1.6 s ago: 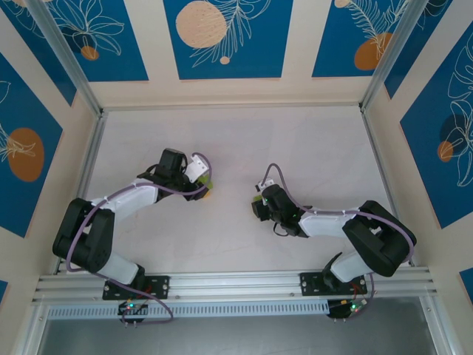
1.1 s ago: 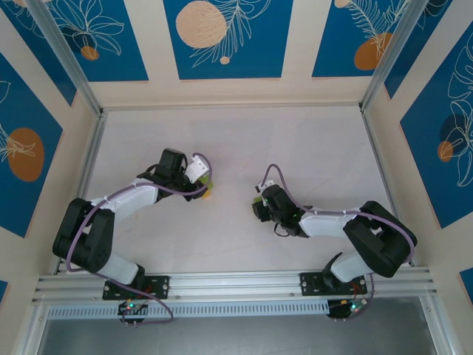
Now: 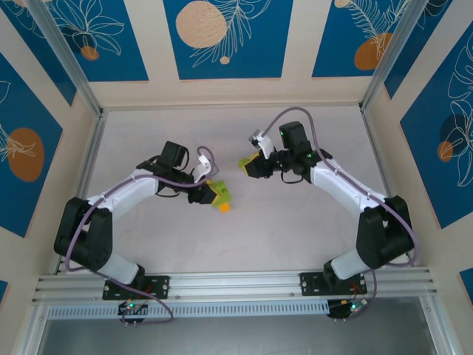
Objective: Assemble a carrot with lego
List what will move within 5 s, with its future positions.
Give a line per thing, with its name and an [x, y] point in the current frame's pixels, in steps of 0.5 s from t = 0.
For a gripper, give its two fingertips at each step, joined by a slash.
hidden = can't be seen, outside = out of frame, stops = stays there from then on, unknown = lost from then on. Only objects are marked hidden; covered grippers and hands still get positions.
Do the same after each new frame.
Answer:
green and orange lego assembly: [220, 195] [220, 198] [220, 199] [220, 199] [220, 201] [220, 202] [220, 203] [219, 204] [217, 205] [216, 204] [218, 196]
small green lego brick: [244, 163] [233, 175] [226, 181] [224, 178] [224, 181] [224, 183] [224, 185] [223, 187] [222, 188] [221, 187] [222, 179]
robot's left gripper: [217, 191]/[219, 197] [218, 196]/[220, 202] [218, 193]/[219, 199] [220, 194]/[221, 200] [220, 195]/[220, 201] [219, 199]/[219, 204] [218, 199]/[218, 204] [218, 199]/[218, 204] [216, 200]/[216, 205] [214, 201]/[215, 206] [215, 190]/[216, 195]
robot's right gripper: [246, 164]/[251, 160] [237, 176]/[239, 172] [232, 185]/[233, 181] [229, 180]/[230, 176] [231, 185]/[231, 181] [228, 189]/[229, 186] [230, 191]/[230, 187] [230, 191]/[230, 188] [228, 194]/[228, 190] [227, 195]/[227, 191] [231, 188]/[234, 179]

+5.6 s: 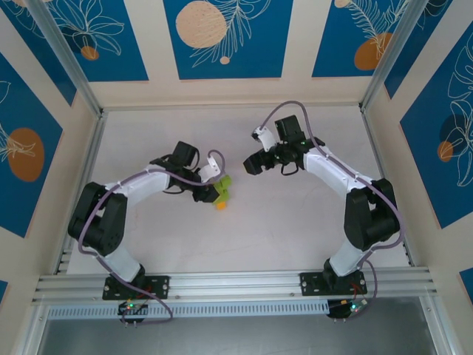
green and orange lego assembly: [220, 194] [217, 183] stops
small green lego brick: [226, 180] [225, 172] stops
robot's left gripper: [217, 190]/[220, 196] [215, 178]/[219, 185] [215, 173]/[225, 187] [210, 162]/[224, 182] [203, 153]/[218, 172] [201, 152]/[216, 170] [204, 145]/[219, 165] [208, 154]/[222, 173] stops
robot's right gripper: [250, 162]/[266, 153] [256, 167]/[274, 160] [255, 165]/[274, 159] [254, 166]/[272, 160] [253, 168]/[271, 161] [251, 170]/[269, 163] [246, 173]/[264, 166] stops

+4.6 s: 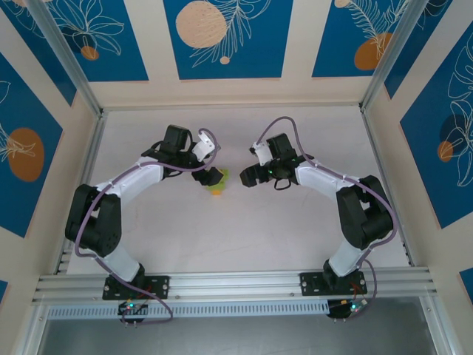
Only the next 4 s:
green and orange lego assembly: [215, 183] [216, 183] [216, 182] [214, 182] [214, 176] [214, 171] stops
small green lego brick: [223, 173] [222, 171] [223, 169] [223, 169] [223, 163] [225, 159] stops
robot's left gripper: [209, 156]/[222, 174] [207, 155]/[221, 172] [205, 150]/[220, 167] [178, 141]/[200, 155] [164, 150]/[188, 158] [156, 152]/[182, 159] [138, 176]/[165, 177] [140, 171]/[165, 172] [143, 169]/[168, 171]
robot's right gripper: [247, 174]/[265, 167] [247, 174]/[265, 168] [245, 177]/[263, 170] [223, 184]/[241, 174] [218, 175]/[236, 166] [220, 166]/[239, 156] [285, 163]/[308, 160] [305, 168]/[328, 169] [305, 165]/[329, 167]

